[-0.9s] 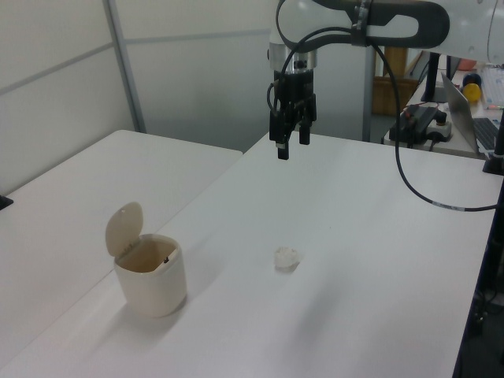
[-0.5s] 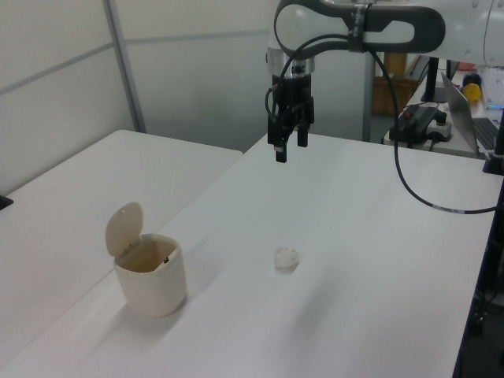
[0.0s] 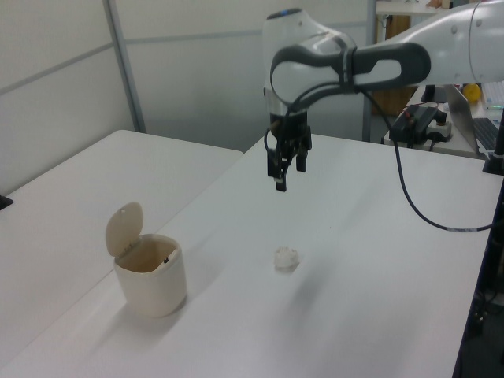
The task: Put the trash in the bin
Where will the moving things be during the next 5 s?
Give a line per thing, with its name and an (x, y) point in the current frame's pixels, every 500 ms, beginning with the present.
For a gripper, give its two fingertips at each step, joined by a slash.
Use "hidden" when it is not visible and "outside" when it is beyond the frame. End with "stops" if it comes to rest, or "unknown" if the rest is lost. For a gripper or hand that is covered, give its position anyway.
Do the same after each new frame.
crumpled white paper: (287, 258) (287, 258) (287, 258) (288, 256) (283, 247) (259, 229) (220, 224) (179, 237) hidden hidden hidden
gripper: (301, 173)/(282, 190) (299, 218)/(283, 241) (298, 230)/(282, 255) (298, 247)/(286, 268) (291, 251)/(286, 260) (258, 224)/(252, 231) (220, 224)/(214, 229) (174, 240)/(166, 243) (166, 243)/(143, 250) (189, 230)/(153, 245) (251, 202)/(225, 225)

